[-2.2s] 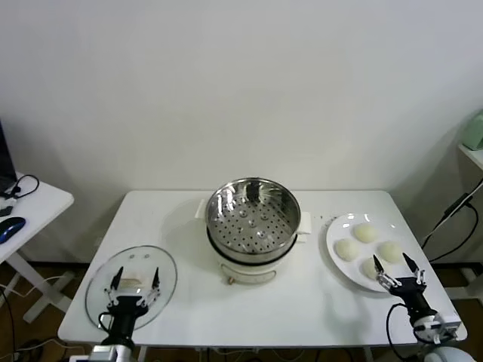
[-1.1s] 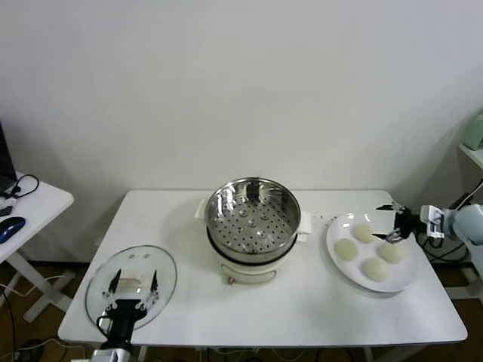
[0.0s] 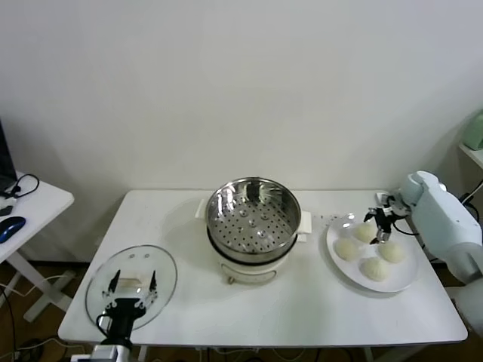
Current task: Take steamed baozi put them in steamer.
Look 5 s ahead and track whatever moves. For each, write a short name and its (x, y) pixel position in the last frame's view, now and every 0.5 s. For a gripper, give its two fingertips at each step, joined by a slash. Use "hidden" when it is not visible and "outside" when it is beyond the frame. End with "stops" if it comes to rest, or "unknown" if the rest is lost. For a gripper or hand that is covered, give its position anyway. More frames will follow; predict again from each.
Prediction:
white baozi: (365, 232) (365, 232) (365, 232) (362, 217) (344, 194) (302, 174) (263, 192) (257, 200) stops
robot's left gripper: (118, 273)/(152, 273) (119, 275)/(152, 275) (118, 276)/(151, 276) (116, 279)/(150, 278) (117, 278)/(151, 277) (117, 278)/(152, 277) (115, 281)/(150, 280) (113, 282)/(147, 281) (113, 283)/(147, 282) (112, 284)/(146, 282) (113, 280)/(147, 278)
robot's right gripper: (364, 223)/(369, 245) (362, 221)/(367, 244) (363, 224)/(366, 243) (362, 215)/(367, 234) (336, 175)/(347, 194) (284, 170)/(303, 184) (249, 192)/(270, 201) (246, 199)/(266, 206) (246, 202)/(270, 209) (247, 199)/(273, 207) (280, 182)/(304, 199)

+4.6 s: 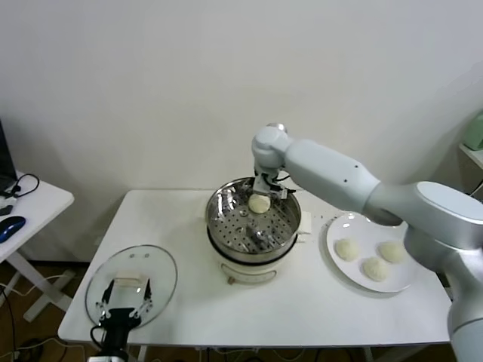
white baozi: (346, 249) (346, 249) (346, 249) (346, 249) (346, 249) (346, 249) (345, 249) (343, 229) (307, 204) (271, 179) (239, 208)
robot's left gripper: (111, 283)/(146, 281) (113, 278)/(147, 276) (112, 276)/(147, 274) (109, 279)/(144, 276) (109, 282)/(144, 279) (110, 283)/(144, 279) (111, 282)/(146, 279) (113, 281)/(147, 277) (119, 278)/(153, 275) (126, 278)/(160, 276) (125, 280)/(159, 278)
robot's right gripper: (250, 197)/(276, 205) (293, 180)/(314, 200) (350, 199)/(362, 224) (353, 226)/(362, 250) (343, 235)/(351, 259) (342, 239)/(349, 261) (341, 240)/(347, 260) (338, 218)/(342, 237) (318, 169)/(320, 188) (265, 175)/(268, 195) (234, 201)/(238, 221)

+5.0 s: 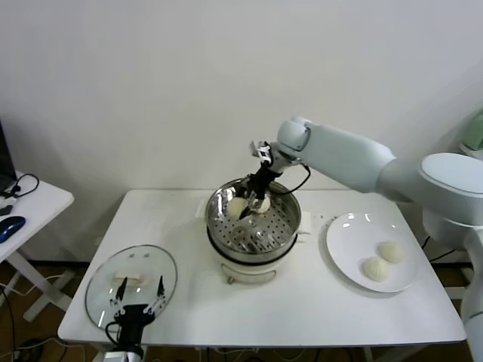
white baozi: (239, 208) (234, 213) (235, 220) stops
white baozi: (375, 268) (375, 268) (375, 268) (375, 268) (375, 268) (375, 268) (375, 268) (375, 268) (375, 268) (374, 268) (363, 245)
robot's right gripper: (234, 201)/(238, 221) (231, 207)/(235, 226) (232, 210)/(237, 232) (237, 206)/(244, 228) (284, 191)/(293, 215) (348, 212)/(360, 238) (368, 243)/(381, 270) (372, 256)/(385, 282) (369, 257)/(381, 282) (368, 260)/(379, 282) (357, 243)/(369, 264)

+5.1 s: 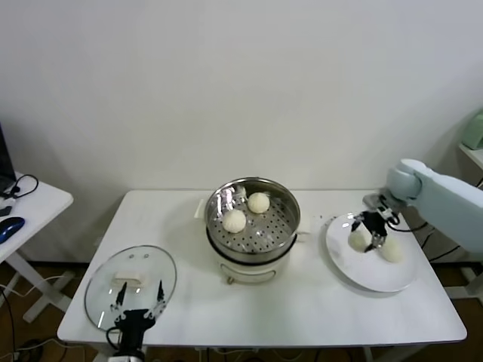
white baozi: (360, 240) (319, 206) (289, 206) (266, 229) (257, 240) stops
robot's right gripper: (350, 233)/(364, 254) (311, 194)/(334, 208) (265, 204)/(291, 209) (246, 233)/(271, 233) (243, 245)/(269, 244) (241, 245)/(271, 244) (250, 221)/(280, 224) (307, 188)/(330, 208) (371, 197)/(388, 221) (388, 223)/(402, 247) (387, 236)/(400, 260)

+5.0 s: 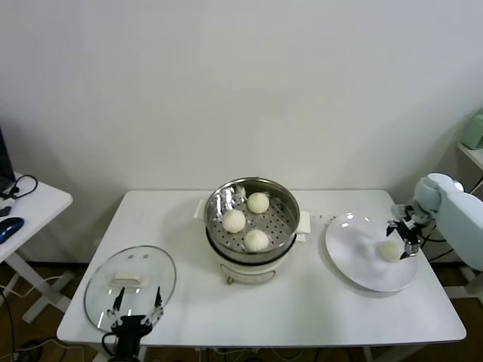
white baozi: (391, 251) (391, 251) (391, 251) (389, 246) (377, 226) (343, 215) (305, 207) (273, 204) (274, 216) (278, 220) (278, 221)
robot's left gripper: (122, 290)/(156, 288) (122, 291)/(157, 289) (123, 289)/(158, 288) (122, 291)/(157, 289) (124, 294)/(158, 291) (129, 290)/(163, 287) (130, 286)/(163, 284) (129, 280)/(163, 277) (129, 277)/(162, 275) stops
robot's right gripper: (387, 236)/(400, 260) (384, 241)/(397, 265) (386, 244)/(397, 265) (386, 239)/(396, 260) (379, 227)/(387, 247) (346, 182)/(349, 201) (302, 171)/(304, 190) (273, 195)/(276, 213) (272, 210)/(275, 228) (279, 212)/(282, 230) (276, 208)/(280, 229)

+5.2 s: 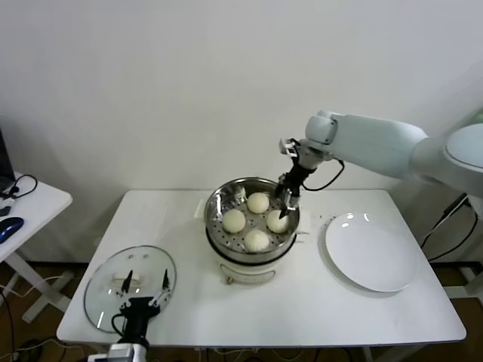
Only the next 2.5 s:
robot's left gripper: (131, 274)/(165, 272) (125, 269)/(160, 268) (122, 264)/(157, 263) (127, 258)/(162, 260) (122, 259)/(157, 260) (124, 260)/(158, 262)
robot's right gripper: (275, 202)/(279, 224) (279, 182)/(282, 206) (305, 168)/(301, 194) (327, 171)/(314, 195) (355, 171)/(331, 187) (360, 220)/(333, 226)

